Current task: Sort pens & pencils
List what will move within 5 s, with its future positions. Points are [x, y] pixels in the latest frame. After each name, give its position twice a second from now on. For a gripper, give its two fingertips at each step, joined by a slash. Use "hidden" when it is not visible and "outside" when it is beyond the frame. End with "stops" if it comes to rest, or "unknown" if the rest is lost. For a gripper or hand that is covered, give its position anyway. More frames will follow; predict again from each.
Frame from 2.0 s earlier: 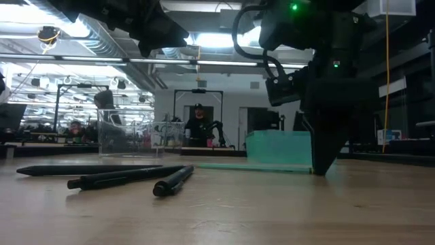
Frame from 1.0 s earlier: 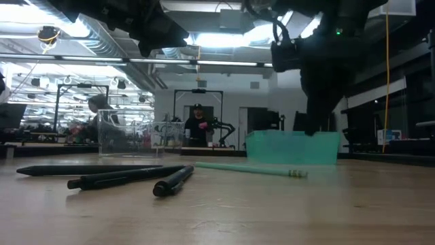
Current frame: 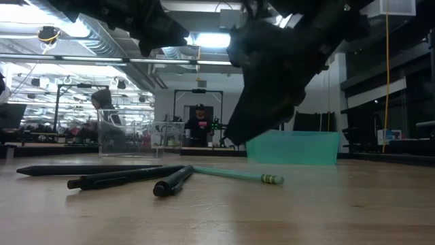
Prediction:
green pencil: [232, 174] [238, 172] [245, 170] [251, 168] [256, 167] [260, 167] [268, 164] [273, 162] stops
robot's left gripper: [188, 42]/[189, 35] [188, 41]/[189, 34] [188, 41]/[189, 34] [188, 41]/[189, 34] [188, 41]/[189, 34] [188, 41]/[189, 34] [188, 41]/[189, 34] [196, 58]/[196, 50] [222, 111]/[226, 109] [238, 142]/[242, 142] [236, 147]/[239, 147]
robot's right gripper: [224, 139]/[232, 146] [213, 176]/[223, 173] [262, 192]/[268, 185] [259, 185]/[268, 182] [256, 182]/[258, 181] [261, 170]/[262, 170] [263, 143]/[263, 143] [294, 105]/[294, 105] [348, 77]/[349, 77] [353, 86]/[353, 86] [354, 86]/[354, 87]

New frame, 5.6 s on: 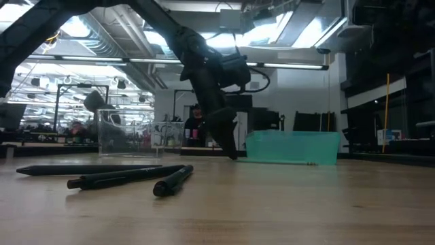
green pencil: [273, 162] [272, 162] [271, 163] [274, 163] [284, 165] [294, 167] stops
robot's left gripper: [235, 158]/[236, 159] [237, 163]/[235, 165] [237, 162]/[235, 165] [233, 165]/[231, 166] [231, 167]/[231, 167] [231, 167]/[231, 167] [232, 167]/[232, 167] [233, 167]/[233, 167] [233, 167]/[233, 167] [234, 167]/[234, 167] [234, 163]/[233, 164]
robot's right gripper: [353, 85]/[353, 86] [355, 85]/[355, 86] [358, 86]/[357, 86] [360, 86]/[360, 86] [360, 86]/[360, 86] [360, 86]/[360, 86] [368, 89]/[367, 90] [362, 151]/[361, 149] [344, 176]/[343, 170] [347, 182]/[346, 181] [349, 183]/[349, 182]

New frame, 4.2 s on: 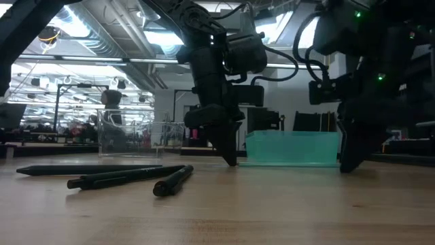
green pencil: [294, 165] [294, 165] [298, 165] [304, 144] [299, 119] [295, 116] hidden hidden hidden hidden hidden
robot's left gripper: [234, 167]/[234, 167] [234, 167]/[234, 167] [233, 147]/[231, 148] [217, 106]/[216, 105] [213, 107]/[211, 106] [217, 106]/[216, 105] [217, 106]/[216, 105] [182, 110]/[187, 107] [169, 104]/[173, 100] [125, 141]/[126, 139] [118, 156]/[118, 156]
robot's right gripper: [345, 182]/[344, 177] [347, 182]/[347, 182] [349, 183]/[349, 183] [344, 148]/[344, 148] [320, 98]/[321, 98] [308, 116]/[311, 117] [297, 94]/[306, 99] [319, 61]/[322, 67] [334, 62]/[337, 69] stops

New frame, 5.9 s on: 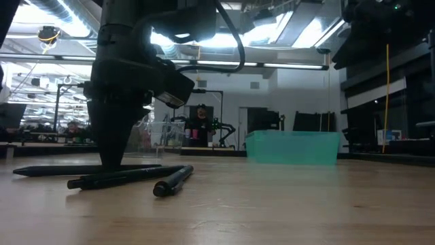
black pen: [87, 170] [117, 133] [148, 93] [165, 78] [159, 98] [143, 129] [132, 151] stops
robot's left gripper: [114, 179]/[115, 179] [154, 116]/[155, 116] [178, 56]/[179, 56] [167, 77]/[167, 77] [162, 100]/[163, 100] [156, 103]/[165, 100] [184, 55]/[192, 42] [120, 69]/[131, 55] outside outside outside
robot's right gripper: [335, 62]/[337, 69] [335, 62]/[336, 69] [332, 59]/[333, 65] [330, 57]/[332, 64] stops

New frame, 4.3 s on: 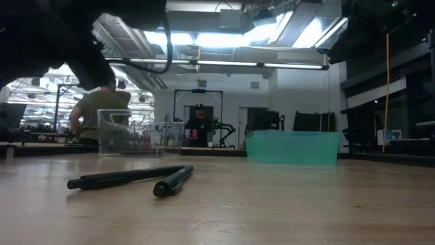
black pen: hidden hidden hidden hidden hidden [136, 166] [136, 166] [136, 166] [136, 166] [137, 162] [145, 144]
robot's left gripper: outside outside outside outside [61, 142]/[61, 142] [174, 134]/[174, 134] [174, 116]/[177, 114] [148, 120]/[155, 115] [132, 150]/[138, 149] [130, 169]/[135, 171] [132, 171]/[134, 172]

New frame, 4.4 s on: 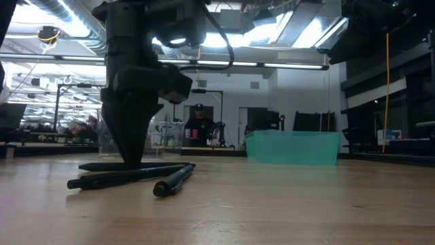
black pen: [136, 166] [144, 148] [151, 130] [155, 112] [155, 94] [153, 84] [145, 109] [147, 127] [151, 125] [144, 121] [146, 137]
robot's left gripper: [131, 163]/[136, 164] [131, 171]/[134, 172] [147, 158]/[147, 158] [175, 87]/[176, 86] [173, 59]/[174, 58] [146, 84]/[147, 84] [141, 109]/[142, 109] [144, 131]/[146, 131] [159, 123]/[159, 123] [143, 121]/[144, 121] [145, 141]/[146, 142]
robot's right gripper: [330, 57]/[332, 64] [330, 57]/[332, 64] [330, 57]/[332, 64] [331, 58]/[332, 64] [330, 57]/[332, 64] [330, 57]/[332, 64] [329, 59]/[331, 66] [322, 67]/[325, 73] stops

